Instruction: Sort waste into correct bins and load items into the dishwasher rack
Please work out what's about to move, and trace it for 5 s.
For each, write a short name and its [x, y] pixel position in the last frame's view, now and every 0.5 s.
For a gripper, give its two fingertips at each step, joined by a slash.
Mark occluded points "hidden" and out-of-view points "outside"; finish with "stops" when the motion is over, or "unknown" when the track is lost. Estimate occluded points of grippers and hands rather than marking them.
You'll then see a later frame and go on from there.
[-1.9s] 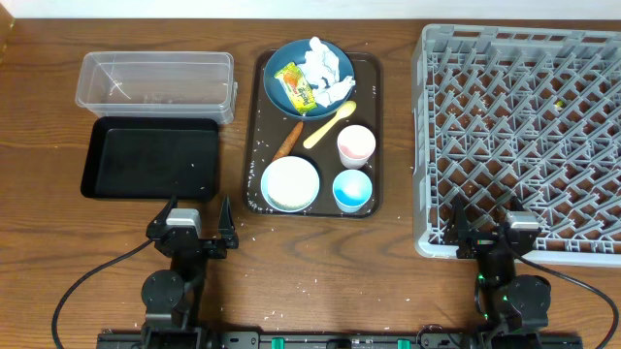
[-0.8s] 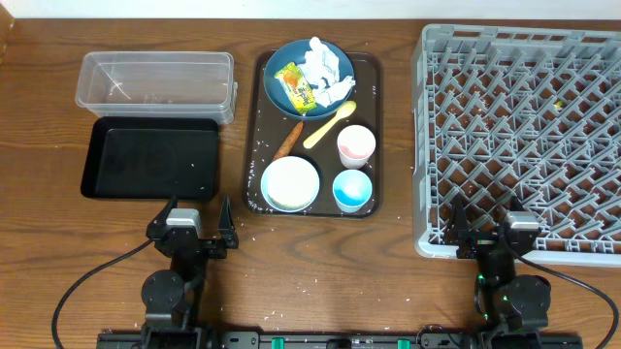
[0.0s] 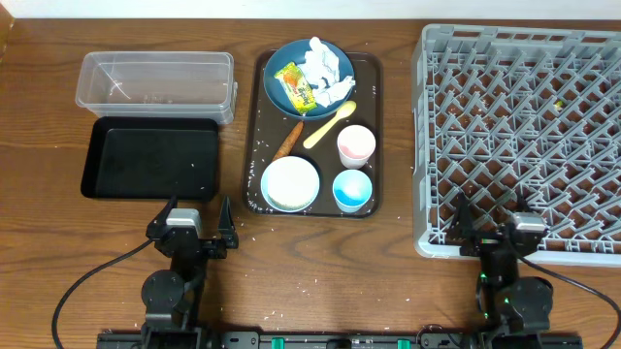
light blue cup: [352, 191] [352, 191] [352, 191] [352, 191] [352, 191] [352, 191] [352, 188] [337, 153] [339, 145] stops
robot's left gripper: [177, 198]/[226, 198] [188, 188]/[238, 197] [214, 134]/[262, 149] [298, 143]/[337, 157] [312, 167]/[345, 172] [324, 175]/[343, 179] [335, 183]/[336, 183] [315, 150]/[316, 150] [320, 145]/[320, 144] [323, 143]/[323, 143] [321, 144]/[327, 143]
robot's right gripper: [463, 193]/[517, 196] [453, 192]/[509, 184] [460, 157]/[522, 146] [438, 153]/[493, 141] [436, 158]/[489, 145] [434, 158]/[486, 146] [434, 158]/[485, 146] [429, 143]/[479, 131] [369, 136]/[394, 105] [336, 171]/[341, 127] [335, 163]/[337, 132]

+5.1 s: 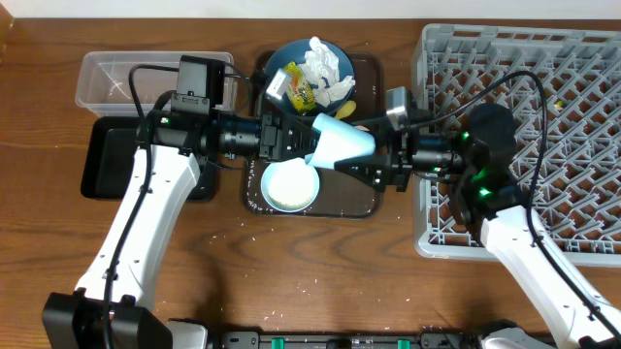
light blue cup: [341, 142] [417, 120] [468, 135] [482, 169] [470, 175] [458, 179] [453, 180] stops
robot's left gripper: [321, 144]/[327, 142] [304, 133]/[316, 131] [252, 142]/[275, 139] [220, 154]/[245, 151] [208, 155]/[234, 153] [207, 155]/[233, 153] [206, 151]/[240, 148] [263, 104]/[299, 106] [313, 130]/[343, 132] [340, 142]/[354, 143] [347, 139]/[348, 139]
robot's right gripper: [337, 160]/[340, 130] [414, 124]/[423, 118] [460, 143]/[486, 148] [469, 168]/[500, 174] [458, 171]/[487, 177] [445, 181]/[474, 186] [434, 178]/[481, 184] [442, 151]/[492, 157] [443, 156]/[493, 162] [443, 156]/[494, 163] [434, 142]/[482, 146]

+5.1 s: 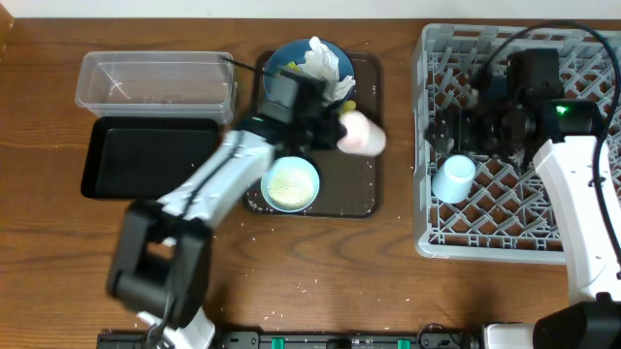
pink cup: [359, 134] [340, 116] [335, 113] [341, 115] [364, 117] [455, 142] [526, 165] [516, 181] [508, 197] [506, 199] [504, 201]
robot's left gripper: [342, 127]/[343, 127] [321, 108]/[321, 108] [324, 112]/[324, 112] [329, 116]/[329, 115] [329, 111]/[332, 109] [305, 109]/[315, 105] [297, 131]/[311, 129] [288, 135]/[303, 133] [287, 137]/[302, 136] [286, 139]/[302, 137] [280, 153]/[299, 152]
robot's right gripper: [421, 129]/[466, 131] [363, 122]/[384, 96] [343, 135]/[353, 95] [336, 133]/[341, 105] [366, 117]/[380, 100] [469, 121]/[497, 125] [521, 162]/[552, 175] [505, 174]/[533, 186] [498, 174]/[541, 192] [512, 134]/[558, 152] [447, 94]/[499, 97]

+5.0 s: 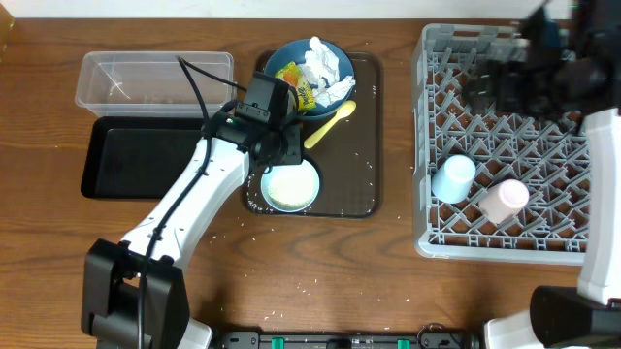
light blue bowl: [290, 184] [290, 184] [290, 184] [290, 184] [288, 181] [230, 168] [167, 155] [149, 153] [151, 143] [155, 142] [161, 143]
white rice: [291, 184] [291, 184] [291, 184] [291, 184] [289, 181] [229, 171] [165, 160] [144, 165] [150, 171] stops
robot's left gripper: [281, 151]/[299, 150] [301, 169]/[323, 173] [306, 181]/[327, 186] [308, 182]/[323, 187] [312, 190]/[314, 191] [297, 173]/[298, 173] [186, 130]/[187, 129] [157, 137]/[157, 137] [146, 128]/[146, 127] [143, 124]/[143, 124] [150, 125]/[150, 124]
robot's right gripper: [455, 92]/[506, 97] [437, 97]/[492, 96] [439, 101]/[494, 100] stops

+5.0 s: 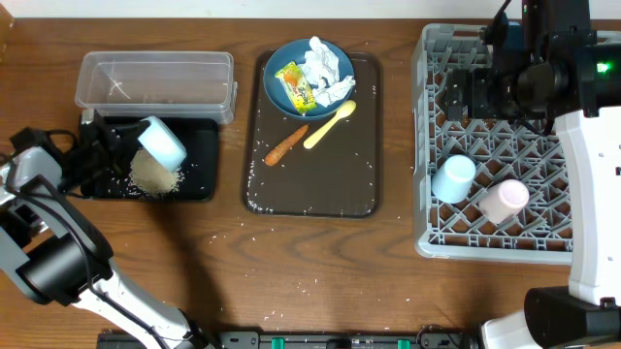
light blue bowl: [161, 143] [180, 145] [243, 142] [305, 171] [307, 172] [309, 173] [310, 174] [311, 175] [329, 158] [412, 69] [500, 45]
robot's left gripper: [151, 125]/[151, 124] [168, 121]/[168, 121] [276, 140]/[277, 140] [334, 176]/[335, 176] [317, 174]/[336, 177] [233, 132]/[262, 123] [194, 140]/[221, 126] [194, 141]/[221, 127] [189, 144]/[227, 124] stops
robot's right gripper: [440, 101]/[495, 101] [440, 99]/[495, 99] [440, 99]/[495, 99] [440, 101]/[494, 100] [438, 98]/[492, 97] [361, 107]/[403, 101] [327, 153]/[358, 149] [327, 172]/[343, 171] [338, 174]/[338, 174] [441, 65]/[441, 65] [538, 49]/[538, 49]

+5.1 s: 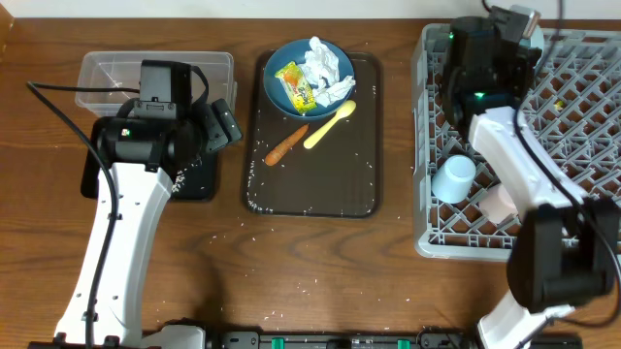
light blue bowl: [517, 44] [514, 70] [497, 84] [478, 98] [472, 103] [470, 104] [470, 104] [470, 104] [470, 104] [470, 104] hidden
robot's left gripper: [186, 146]/[230, 123] [186, 146]/[230, 123] [186, 146]/[230, 123] [186, 146]/[230, 123] [186, 146]/[230, 123] [186, 146]/[230, 123] [186, 146]/[230, 124] [186, 147]/[230, 124] [199, 111]/[239, 90] [265, 55]/[306, 43] [293, 81]/[332, 75]
robot's right gripper: [539, 53]/[539, 53] [529, 74]/[529, 74] [510, 79]/[513, 79] [459, 89]/[495, 76] [395, 71]/[448, 57] [343, 82]/[376, 79] [323, 79]/[351, 81] [324, 107]/[359, 102] [396, 84]/[439, 87] [415, 92]/[458, 99] [415, 100]/[458, 107]

